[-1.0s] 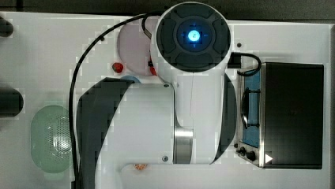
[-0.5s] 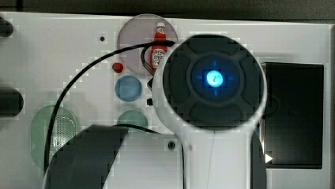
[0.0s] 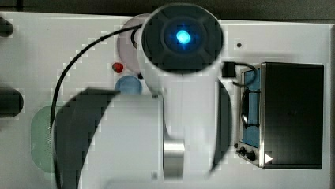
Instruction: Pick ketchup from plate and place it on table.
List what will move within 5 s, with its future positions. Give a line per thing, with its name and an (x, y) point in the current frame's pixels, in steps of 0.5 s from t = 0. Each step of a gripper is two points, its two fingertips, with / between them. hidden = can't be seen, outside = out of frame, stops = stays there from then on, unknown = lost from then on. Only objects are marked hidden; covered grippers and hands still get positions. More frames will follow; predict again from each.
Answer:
red ketchup bottle: hidden hidden hidden hidden (161, 50) (161, 49) (160, 42) (160, 32) (169, 33) (187, 63) (189, 93)
gripper: (185, 102)/(157, 77) (179, 84)/(154, 68) (176, 63)/(151, 56) (175, 59)/(152, 55) (170, 58)/(149, 56) (170, 64)/(151, 62) (167, 55)/(152, 53) (170, 50)/(153, 48) (177, 53)/(156, 48) (195, 89)/(176, 81) (193, 108)/(176, 101)

